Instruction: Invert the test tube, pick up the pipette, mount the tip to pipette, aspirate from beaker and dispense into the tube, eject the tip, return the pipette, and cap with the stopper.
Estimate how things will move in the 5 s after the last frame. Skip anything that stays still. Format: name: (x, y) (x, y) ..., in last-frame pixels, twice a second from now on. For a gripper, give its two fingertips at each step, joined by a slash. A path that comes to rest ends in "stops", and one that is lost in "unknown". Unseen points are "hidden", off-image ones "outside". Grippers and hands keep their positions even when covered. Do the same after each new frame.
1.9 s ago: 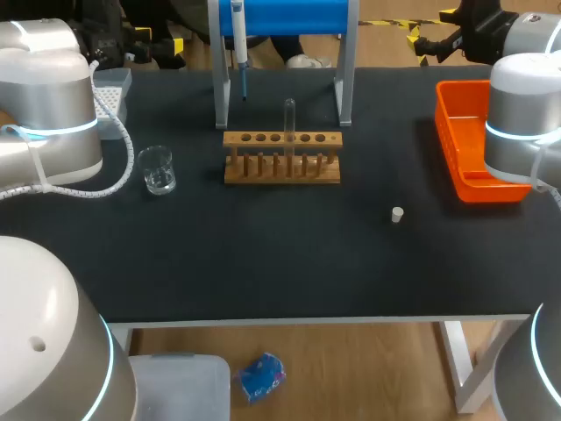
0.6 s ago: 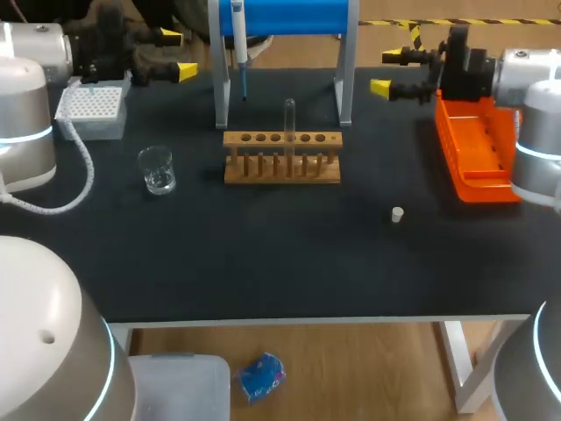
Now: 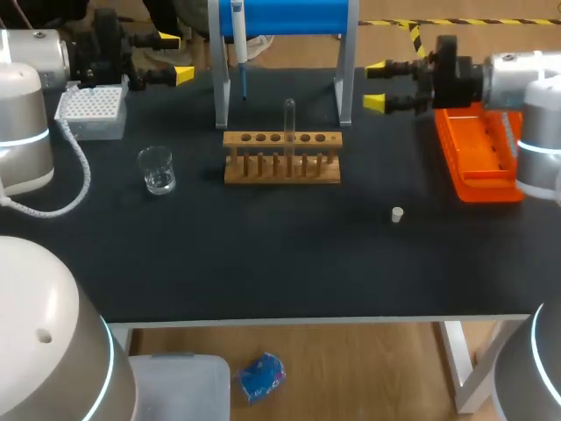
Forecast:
clear glass test tube: (289, 137) (289, 137) (289, 137) (289, 137) (289, 137) (289, 137) (289, 137) (289, 135) (289, 132) (290, 126) (290, 120)
robot's left gripper: (180, 42)/(193, 68) (180, 42)/(193, 68) (180, 42)/(193, 68) (180, 54)/(193, 79) (191, 82)/(210, 106) (202, 95)/(219, 122) stops
robot's right gripper: (361, 99)/(363, 73) (319, 124)/(311, 93) (302, 134)/(292, 103) (295, 131)/(287, 100) (295, 132)/(288, 102) (291, 133)/(284, 105) (281, 132)/(276, 106) (278, 122)/(277, 115) (278, 118)/(277, 112) (280, 112)/(279, 106) (279, 105)/(278, 98)

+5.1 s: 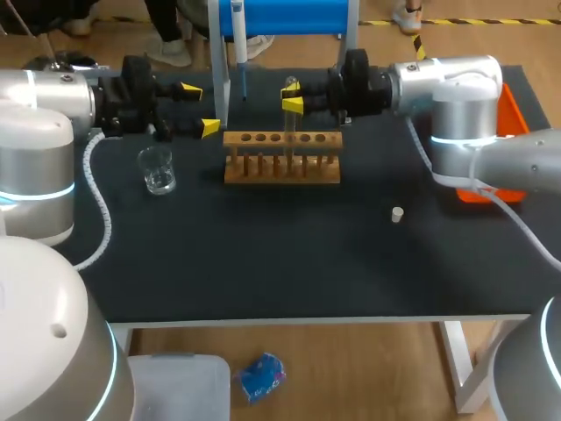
clear glass test tube: (290, 118) (290, 110) (298, 96) (308, 82) (308, 78) (308, 82) (308, 86) (309, 87) (308, 91) (306, 95) (302, 99)
robot's left gripper: (202, 94)/(218, 121) (202, 94)/(218, 121) (202, 94)/(218, 121) (216, 86)/(229, 120) (232, 89)/(238, 132) (238, 87)/(240, 136) (238, 96)/(238, 143) (241, 95)/(247, 142) (254, 91)/(253, 133) (255, 102)/(251, 138) (269, 100)/(266, 135)
robot's right gripper: (279, 103)/(278, 96) (278, 94)/(277, 87) (288, 73)/(287, 66) (298, 59)/(298, 55) (297, 47)/(296, 48) (296, 46)/(295, 51) (294, 50)/(293, 57) (295, 52)/(294, 59) (291, 58)/(290, 66) (289, 64)/(287, 72) (285, 68)/(284, 76)

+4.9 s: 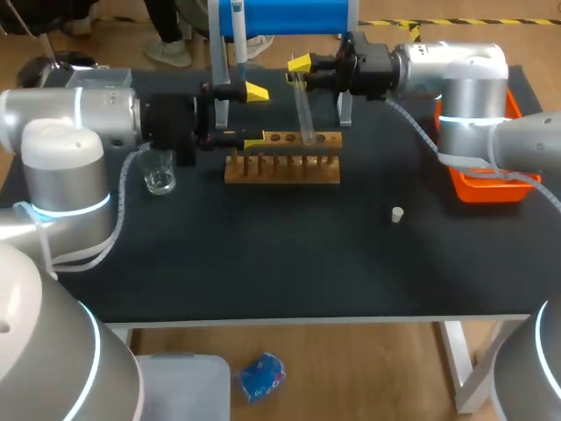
clear glass test tube: (302, 99) (302, 100) (302, 103) (302, 103) (302, 103) (302, 103) (300, 103) (295, 101) (287, 97) (279, 94) (279, 92)
robot's left gripper: (268, 100)/(265, 136) (280, 104)/(276, 139) (298, 107)/(293, 142) (307, 102)/(300, 137) (317, 108)/(309, 142) (318, 121)/(315, 132) (317, 123)/(315, 131) (315, 121)/(313, 129) (300, 109)/(300, 118) (296, 104)/(294, 113) (295, 104)/(294, 114)
robot's right gripper: (285, 68)/(283, 76) (285, 70)/(283, 78) (285, 73)/(284, 82) (285, 74)/(284, 82) (285, 74)/(284, 82) (285, 74)/(284, 82) (285, 72)/(284, 83) (288, 59)/(283, 92) (322, 74)/(316, 88) (322, 81)/(319, 80) (353, 118)/(352, 95)

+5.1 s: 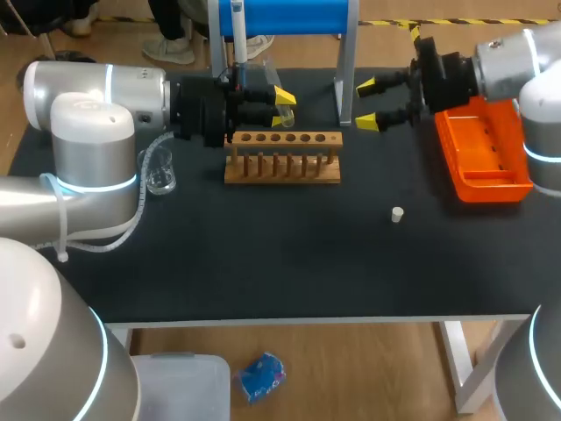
clear glass test tube: (279, 92) (279, 92) (279, 92) (275, 89) (271, 85) (270, 84) (272, 86) (278, 88) (286, 89) (295, 89) (304, 89)
robot's left gripper: (296, 104)/(294, 114) (296, 105)/(294, 114) (296, 105)/(294, 114) (293, 97)/(293, 108) (290, 90)/(291, 101) (281, 61)/(282, 72) (280, 60)/(280, 69) (290, 50)/(291, 56) (301, 51)/(303, 57) (305, 53)/(306, 59) (321, 54)/(323, 60)
robot's right gripper: (354, 122)/(354, 95) (357, 145)/(360, 104) (364, 154)/(369, 113) stops

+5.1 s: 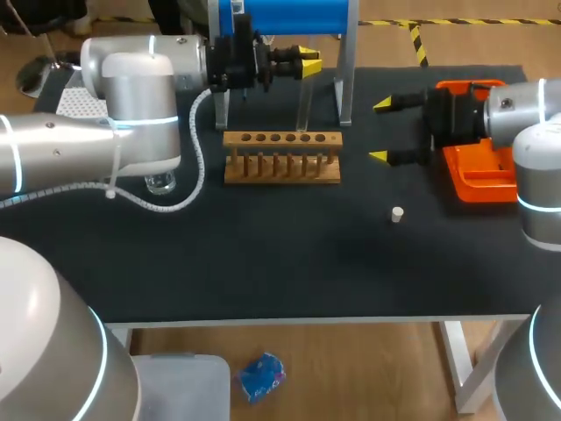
clear glass test tube: (306, 89) (304, 92) (301, 95) (299, 98) (293, 102) (292, 110) (292, 115) (291, 120) (291, 124) stops
robot's left gripper: (320, 56)/(322, 62) (317, 59)/(318, 64) (317, 59)/(318, 65) (311, 66)/(312, 72) (304, 69)/(305, 75) (302, 81)/(304, 87) (303, 88)/(304, 94) (301, 95)/(302, 101) (301, 98)/(303, 104) (301, 100)/(303, 106) (297, 86)/(303, 109)

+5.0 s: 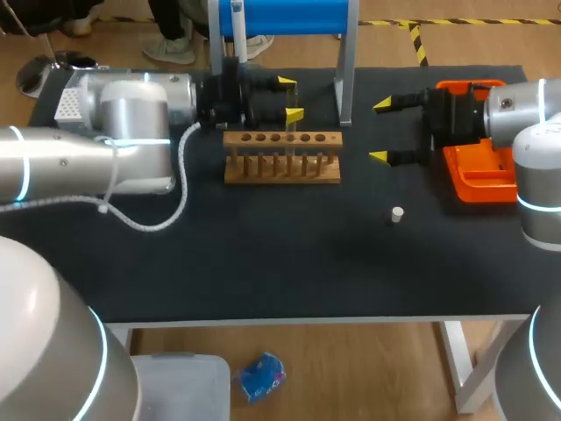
robot's left gripper: (297, 86)/(303, 109) (272, 81)/(284, 104) (263, 80)/(276, 104) (167, 72)/(192, 91) (151, 73)/(180, 93) (82, 80)/(117, 90) (84, 80)/(119, 90) (67, 88)/(103, 93) (72, 88)/(108, 92) (71, 82)/(107, 85) (76, 84)/(106, 86)

